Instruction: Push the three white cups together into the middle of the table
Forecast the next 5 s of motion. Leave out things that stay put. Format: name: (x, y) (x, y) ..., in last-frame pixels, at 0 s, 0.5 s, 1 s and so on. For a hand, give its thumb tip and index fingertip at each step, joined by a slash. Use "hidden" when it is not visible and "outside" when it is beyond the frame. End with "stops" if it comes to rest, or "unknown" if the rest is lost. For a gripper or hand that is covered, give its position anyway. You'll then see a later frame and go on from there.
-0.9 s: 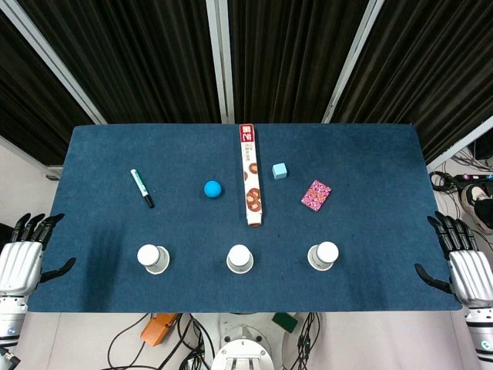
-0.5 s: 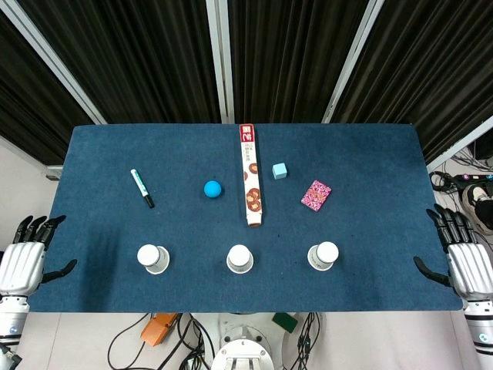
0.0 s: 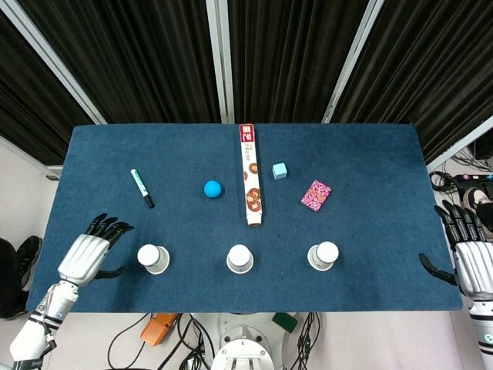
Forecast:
white paper cup: (153, 258) (153, 258) (154, 259) (171, 258) (200, 257) (213, 258) stops
white paper cup: (323, 256) (323, 256) (323, 256) (323, 256) (323, 256) (323, 256) (323, 256) (323, 256) (323, 256) (322, 255) (285, 246)
left robot hand: (126, 268)/(133, 227) (140, 270)/(149, 236) (144, 269)/(154, 241) (161, 268)/(172, 241) (190, 266)/(203, 239) (204, 266)/(218, 239) (199, 271)/(222, 234) (166, 262)/(181, 217) (147, 263)/(156, 216) (141, 263)/(149, 216) (130, 264)/(135, 217)
right robot hand: (421, 254)/(434, 206) (419, 254)/(433, 206) (418, 255)/(432, 207) (420, 257)/(434, 209) (424, 258)/(439, 210) (425, 259)/(441, 211) (414, 261)/(424, 214) (373, 268)/(365, 224) (342, 267)/(327, 233) (332, 263)/(319, 237) (296, 253)/(283, 227)

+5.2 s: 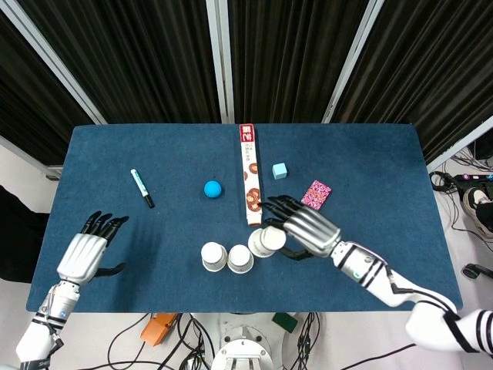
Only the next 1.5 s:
white paper cup: (267, 241) (228, 251) (221, 254) (222, 254)
left robot hand: (125, 264)/(129, 217) (120, 265)/(123, 217) (117, 266)/(118, 218) (116, 267)/(117, 219)
right robot hand: (279, 249)/(265, 221) (239, 257)/(218, 235) (232, 258)/(208, 235) (233, 257)/(206, 232)

